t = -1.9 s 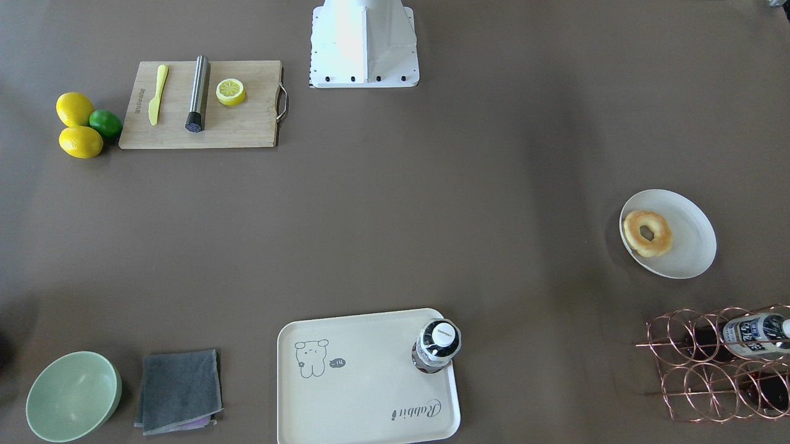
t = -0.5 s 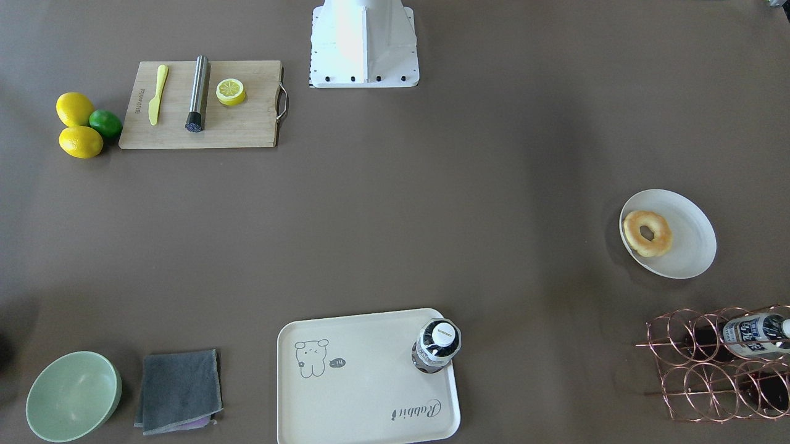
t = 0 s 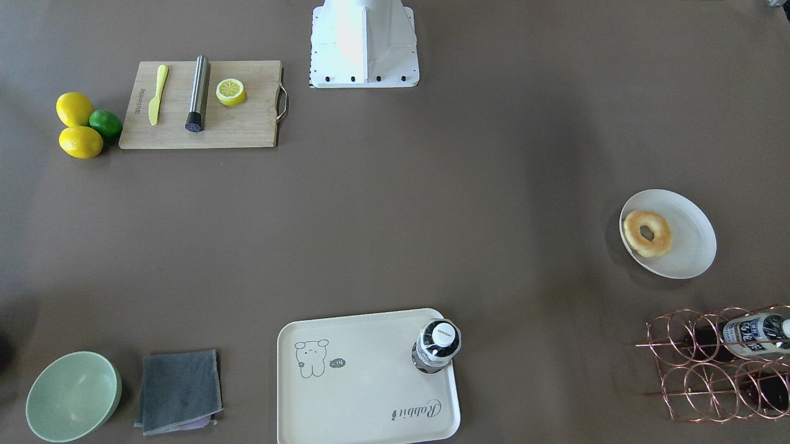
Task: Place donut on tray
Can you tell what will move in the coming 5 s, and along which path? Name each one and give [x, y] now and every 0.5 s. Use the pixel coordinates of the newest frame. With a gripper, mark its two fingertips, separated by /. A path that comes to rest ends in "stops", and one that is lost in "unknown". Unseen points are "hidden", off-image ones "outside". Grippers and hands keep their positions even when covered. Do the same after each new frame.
golden ring donut: [647, 233] [647, 233] [647, 233] [647, 233] [647, 233] [647, 233] [647, 233] [637, 234] [623, 235] [609, 237] [557, 236]
white round plate: [668, 233] [668, 233] [668, 233] [668, 233] [668, 233] [668, 233] [668, 233] [657, 233] [643, 234] [628, 234] [575, 231]
robot's left gripper: outside outside/[753, 211] [737, 249]/[696, 235] [755, 247]/[715, 234] [766, 253]/[726, 242] [751, 253]/[717, 243] [740, 252]/[711, 243] [712, 244]/[711, 243] [700, 242]/[699, 242] [664, 236]/[663, 236] [587, 231]/[587, 231]

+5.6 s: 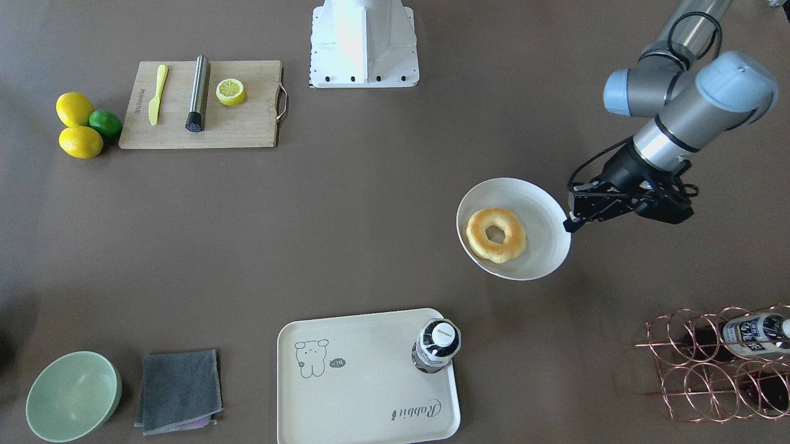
golden ring donut: [496, 234] [419, 222] [342, 209] [306, 204] [304, 204] [306, 204] [306, 204] [306, 205] [306, 203] stops
white round plate: [513, 228] [435, 215] [356, 201] [320, 196] [319, 196] [319, 195] [320, 195] stops
robot's left gripper: [482, 199]/[482, 199] [405, 180]/[404, 180] [379, 184]/[378, 184] [376, 185]/[375, 185] [377, 185]/[376, 185] stops
robot's right gripper: outside [84, 190]/[49, 192] [204, 173]/[174, 170] [264, 156]/[237, 153] [287, 153]/[269, 150] [289, 158]/[272, 155] [302, 164]/[286, 160] [300, 167]/[286, 163] [300, 165]/[286, 160] [295, 168]/[279, 163] [295, 169]/[285, 165]

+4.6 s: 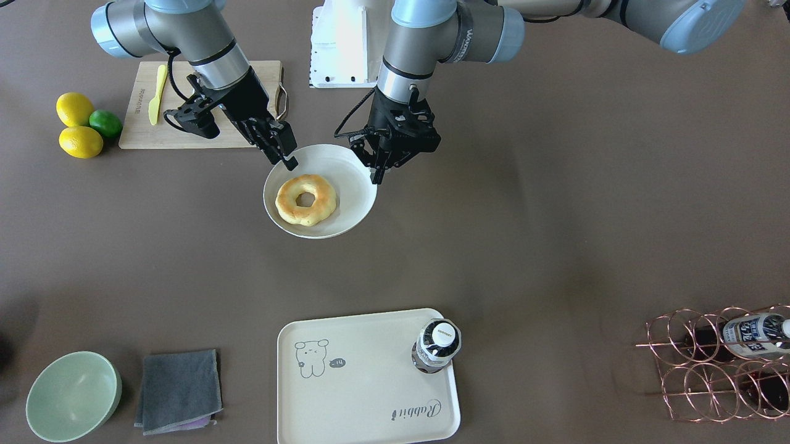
golden ring donut: [306, 200] [310, 199] [312, 201] [305, 222] [299, 244] [302, 296] [308, 338] [313, 359] [317, 380] stops
white round plate: [321, 191] [324, 190] [324, 193] [317, 214] [311, 234] [316, 288] [323, 332] [328, 353] [333, 375] stops
robot's left gripper: [378, 181]/[377, 181] [379, 180]/[378, 180] [379, 177]/[378, 177] [420, 168]/[390, 165] [503, 172]/[455, 164] [573, 184]/[525, 171] [590, 192]/[544, 178] [592, 191]/[546, 177] [591, 191]/[545, 177] [606, 185]/[561, 172] [710, 183]/[663, 167]
robot's right gripper: [295, 169]/[279, 164] [293, 168]/[289, 166] [294, 166]/[292, 166] [294, 165]/[292, 165] [285, 183]/[284, 182] [303, 264]/[303, 262] [328, 327]/[328, 326] [327, 342]/[326, 339] [349, 332]/[335, 314] [328, 303]/[297, 273] [209, 255]/[175, 233]

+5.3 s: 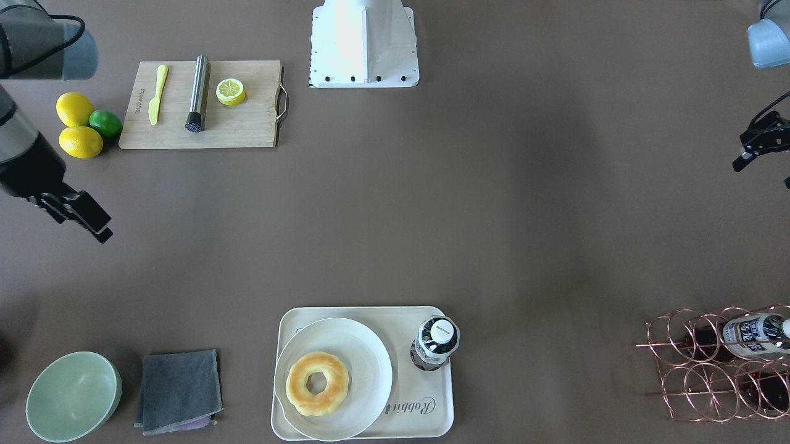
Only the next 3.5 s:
robot's left gripper: outside/[749, 166] outside outside outside outside stops
robot's right gripper: [109, 240]/[70, 222] outside outside outside outside outside outside outside

